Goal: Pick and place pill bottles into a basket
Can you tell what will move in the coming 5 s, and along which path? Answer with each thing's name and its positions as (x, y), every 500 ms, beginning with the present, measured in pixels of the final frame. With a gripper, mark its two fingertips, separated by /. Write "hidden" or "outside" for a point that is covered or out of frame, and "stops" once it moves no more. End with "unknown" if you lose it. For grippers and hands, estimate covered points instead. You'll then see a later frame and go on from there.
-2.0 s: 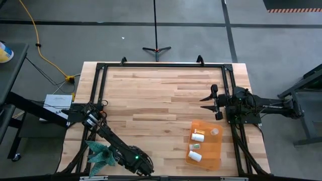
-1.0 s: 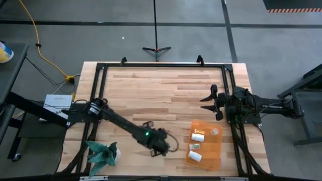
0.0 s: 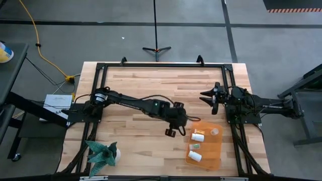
white pill bottle: hidden (192, 110) (195, 108) (198, 107) (201, 106) (203, 105) (203, 104) (203, 103) (203, 106) (203, 118) (201, 126)
robot's left gripper: (183, 119)/(181, 125) (188, 109)/(188, 115) (195, 106)/(195, 112) (199, 103)/(199, 110) (202, 102)/(202, 109) (205, 104)/(205, 110) (204, 102)/(204, 109) (203, 101)/(204, 109) (195, 95)/(196, 105) (182, 91)/(184, 101) (180, 91)/(183, 101)
robot's right gripper: (199, 97)/(200, 94) (200, 101)/(200, 96) (202, 112)/(201, 105) (204, 108)/(203, 97) (204, 109)/(202, 98) (202, 109)/(201, 98) (199, 108)/(199, 99) (200, 105)/(199, 100) (200, 107)/(199, 102) (200, 123)/(198, 119) (199, 128)/(197, 124)

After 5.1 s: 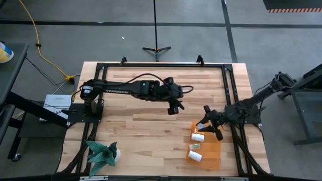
white pill bottle: (200, 127) (206, 143) (207, 152) (207, 159) stops
robot's left gripper: (179, 91)/(181, 101) (175, 92)/(177, 102) (174, 89)/(177, 99) (179, 85)/(182, 95) (166, 90)/(169, 100) (141, 95)/(142, 105) (128, 93)/(129, 102) (126, 94)/(128, 103) (127, 99)/(128, 102) (127, 99)/(128, 100) (127, 99)/(127, 99)
robot's right gripper: (198, 130)/(196, 126) (202, 150)/(201, 146) (207, 154)/(206, 147) (196, 134)/(195, 127) (192, 120)/(191, 113) (188, 109)/(187, 102) (187, 105)/(187, 98) (187, 102)/(188, 96) (187, 100)/(187, 94) (184, 95)/(184, 95) (196, 100)/(196, 100)

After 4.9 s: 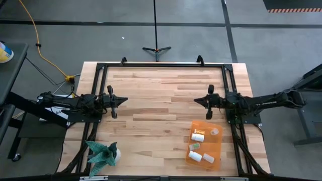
robot's left gripper: (127, 99)/(128, 99) (127, 98)/(127, 99) (128, 100)/(128, 101) (128, 105)/(128, 106) stops
robot's right gripper: (193, 100)/(193, 100) (202, 101)/(202, 101) stops

